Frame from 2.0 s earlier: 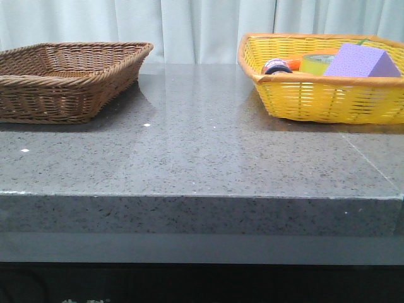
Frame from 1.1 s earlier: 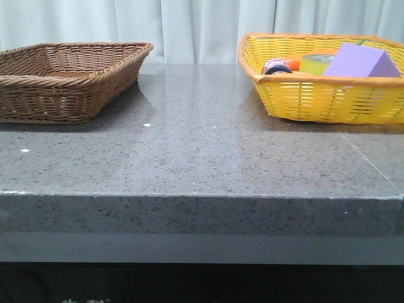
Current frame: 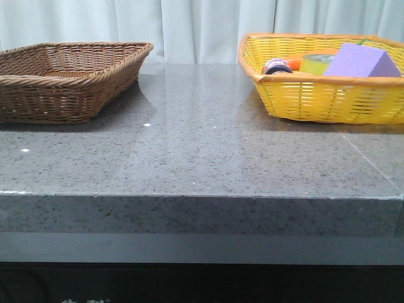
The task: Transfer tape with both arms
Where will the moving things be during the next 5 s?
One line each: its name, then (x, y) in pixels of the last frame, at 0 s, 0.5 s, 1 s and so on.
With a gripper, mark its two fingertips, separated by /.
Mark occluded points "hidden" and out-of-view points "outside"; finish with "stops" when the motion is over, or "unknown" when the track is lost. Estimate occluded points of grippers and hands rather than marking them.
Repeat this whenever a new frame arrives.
yellow tape roll: (326, 67) (326, 67) (326, 67) (326, 67) (326, 67) (329, 56) (337, 29) (317, 13) (210, 43) (187, 97) (172, 130)
robot's right gripper: outside outside outside outside (370, 46)/outside (368, 73)/(393, 75) (375, 62)/(391, 63) outside (217, 53)/(234, 54) (195, 114)/(214, 113) outside/(226, 5)

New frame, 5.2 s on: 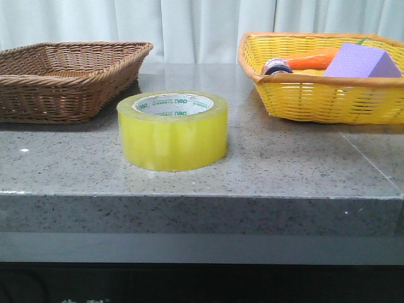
yellow tape roll: (172, 130) (172, 130) (172, 130) (172, 130) (172, 130) (175, 132) (180, 127) (170, 81) (107, 11) (44, 53) (42, 73)
robot's left gripper: outside outside outside outside (99, 100)/(145, 87) (132, 138)/(176, 128) (144, 137)/(161, 134) (144, 55)/(159, 50) outside (23, 55)/(39, 56) (13, 18)/(38, 18)

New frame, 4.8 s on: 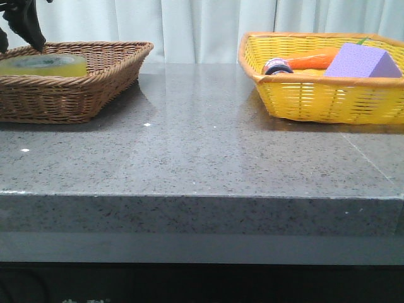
robot's left gripper: (20, 51)/(49, 52) outside outside outside outside outside outside stops

